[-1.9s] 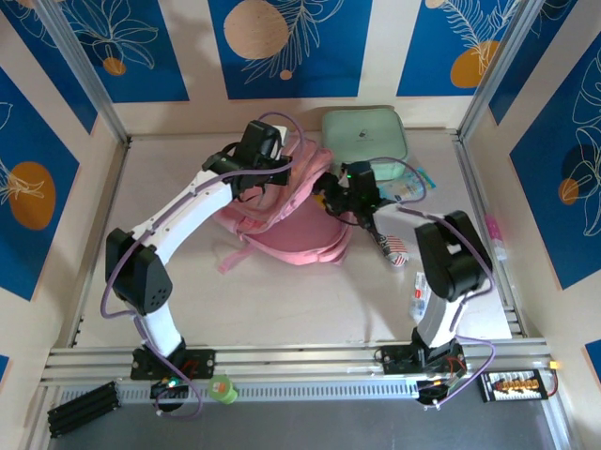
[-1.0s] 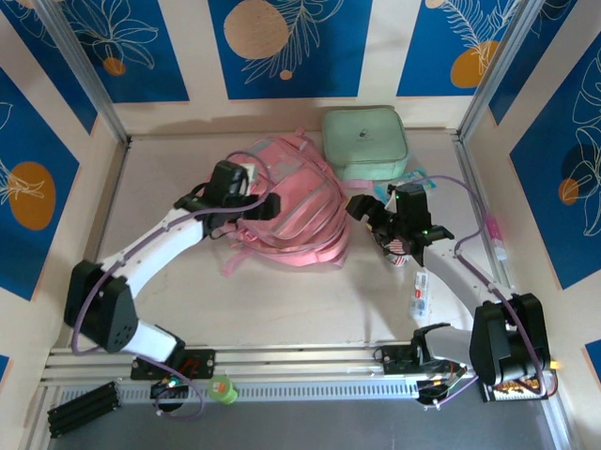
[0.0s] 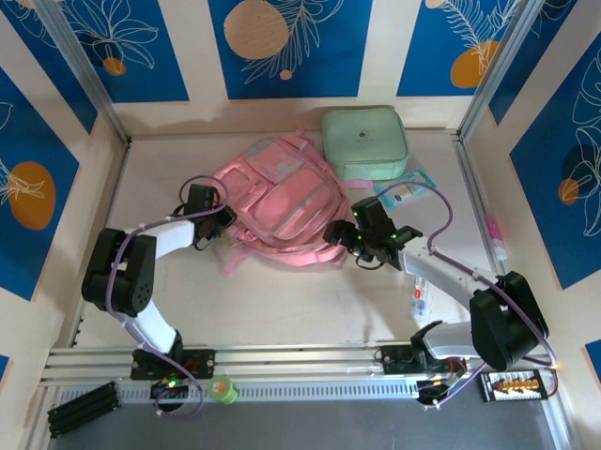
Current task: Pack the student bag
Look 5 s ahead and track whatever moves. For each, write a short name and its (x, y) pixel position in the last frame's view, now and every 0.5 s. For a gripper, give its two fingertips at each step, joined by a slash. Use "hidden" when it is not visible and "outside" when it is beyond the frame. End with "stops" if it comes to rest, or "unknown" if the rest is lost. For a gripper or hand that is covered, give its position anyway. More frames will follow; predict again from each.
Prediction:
pink backpack: (279, 200) (277, 200) (257, 192) stops
robot's left gripper: (223, 224)/(231, 217) (223, 221)/(224, 220) (211, 218)/(211, 218) (215, 224)/(215, 224) (214, 221)/(214, 220) (219, 223)/(220, 222) (220, 222)/(221, 221) (221, 222)/(221, 221) (221, 220)/(221, 219) (222, 226)/(223, 225) (221, 226)/(221, 225)
robot's right gripper: (330, 235)/(353, 246) (328, 243)/(347, 253) (313, 215)/(330, 223) (321, 199)/(340, 207) (275, 240)/(292, 236) (241, 247)/(250, 244) (243, 240)/(252, 237) (244, 237)/(253, 234) (249, 230)/(253, 228) (289, 237)/(292, 236) (289, 237)/(297, 235)

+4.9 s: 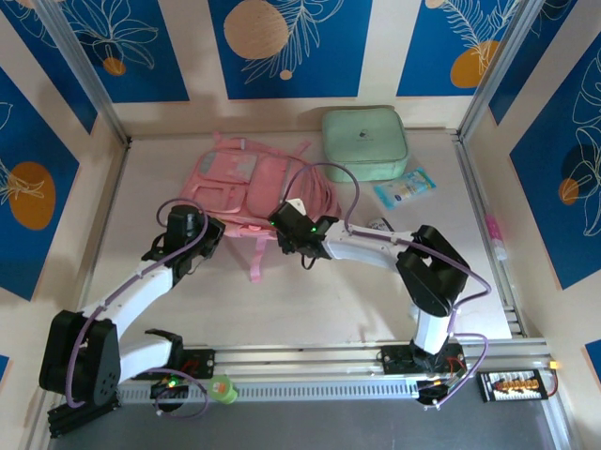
pink backpack: (260, 191) (259, 191) (257, 195) (254, 198) (249, 199) stops
robot's left gripper: (221, 226)/(222, 226) (220, 226)/(220, 226) (217, 235)/(217, 235) (209, 224)/(210, 224) (198, 235)/(211, 222) (221, 244)/(229, 230) (230, 239)/(230, 239) (230, 239)/(231, 238) (230, 239)/(231, 238) (227, 239)/(227, 238) (219, 233)/(220, 232)
robot's right gripper: (290, 236)/(298, 234) (290, 238)/(293, 237) (317, 237)/(318, 237) (284, 252)/(284, 252) (250, 245)/(250, 245) (247, 250)/(247, 249) (264, 254)/(265, 254) (285, 248)/(285, 247) (284, 248)/(285, 247) (313, 238)/(314, 238) (300, 245)/(300, 244)

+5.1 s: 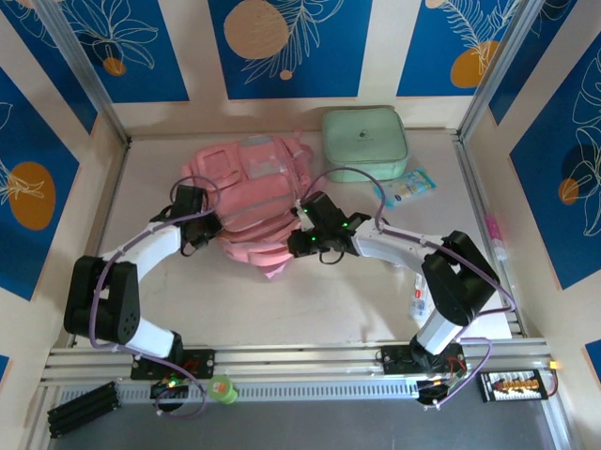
robot's left gripper: (214, 230)/(216, 228) (174, 231)/(189, 219) (201, 245)/(209, 234) (208, 251)/(210, 246) (209, 247)/(209, 247) (208, 248)/(208, 247) (204, 246)/(204, 245) (206, 246)/(207, 245) (203, 249)/(214, 241) (203, 212)/(237, 210) (224, 196)/(248, 219)
robot's right gripper: (291, 247)/(291, 247) (238, 249)/(238, 249) (235, 253)/(235, 253) (237, 259)/(237, 258) (269, 254)/(269, 254) (287, 241)/(287, 241) (298, 223)/(298, 223) (309, 209)/(309, 208) (311, 204)/(324, 203) (306, 218)/(327, 221) (310, 208)/(337, 212)

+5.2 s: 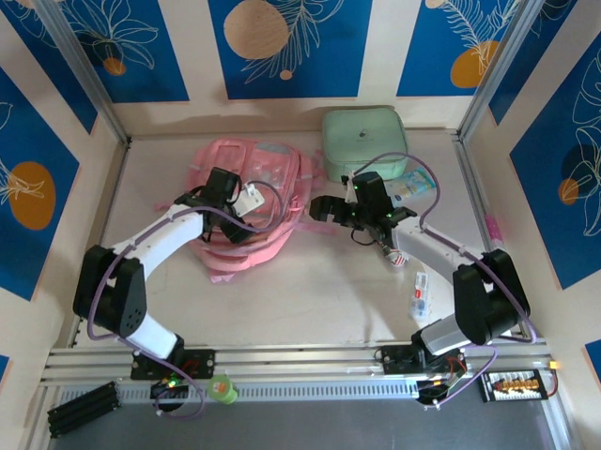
pink backpack: (247, 202) (247, 201) (247, 201) (247, 208) (246, 218) (246, 221) (246, 221) (247, 220) (249, 218) (250, 214) (252, 211)
robot's left gripper: (229, 204)/(247, 230) (241, 214)/(253, 240) (243, 217)/(249, 233) (244, 214)/(245, 216) (243, 223)/(243, 224) (244, 223)/(245, 224) (244, 223)/(245, 223) (245, 223)/(245, 224) (246, 224)/(246, 225) (257, 216)/(258, 217) (270, 212)/(270, 212)
robot's right gripper: (315, 208)/(341, 212) (315, 210)/(341, 215) (315, 211)/(340, 218) (313, 210)/(336, 216) (284, 189)/(302, 193) (277, 196)/(292, 200) (282, 207)/(291, 208) (286, 210)/(290, 210) (292, 212)/(292, 212) (287, 231)/(287, 231) (285, 238)/(287, 237)

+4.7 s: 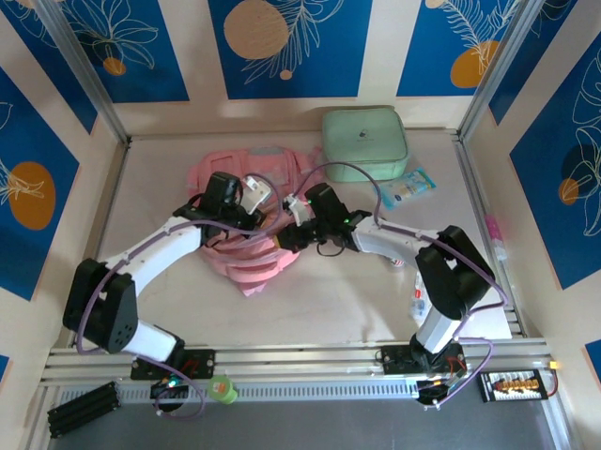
robot's left gripper: (263, 216)/(264, 216) (267, 211)/(268, 212) (269, 208)/(269, 209) (274, 214)/(274, 215) (267, 208)/(279, 218) (260, 229)/(275, 228) (272, 242)/(283, 239) (271, 241)/(279, 238) (271, 239)/(276, 238) (270, 238)/(271, 238) (253, 250)/(254, 249)
robot's right gripper: (277, 241)/(277, 241) (299, 224)/(309, 223) (290, 198)/(303, 209) (279, 198)/(294, 214) (282, 209)/(286, 213) (274, 206)/(277, 208) stops

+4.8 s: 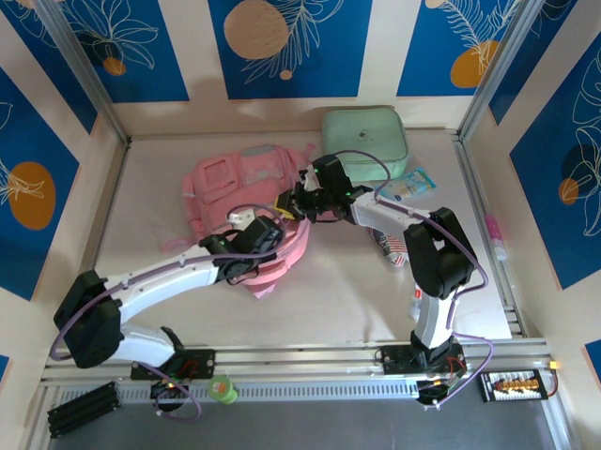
pink backpack: (248, 211) (248, 211) (248, 211) (249, 212) (256, 210) (262, 208) (266, 205) (271, 206) (273, 206) (275, 205) (263, 202)
robot's left gripper: (259, 246)/(260, 246) (248, 252)/(255, 250) (249, 252)/(253, 251) (237, 252)/(238, 252) (238, 250)/(239, 249) (269, 248)/(270, 248) (268, 246)/(269, 246) (254, 242)/(254, 242) (236, 228)/(236, 229) (224, 219)/(227, 221) (189, 208)/(222, 213)
robot's right gripper: (276, 207)/(279, 209) (276, 206)/(279, 209) (276, 206)/(279, 209) (280, 205)/(282, 207) (289, 201)/(296, 210) (287, 209)/(296, 220) (293, 211)/(295, 213) (301, 202)/(302, 204) (302, 197)/(303, 198) (299, 200)/(301, 202) (276, 203)/(284, 209)

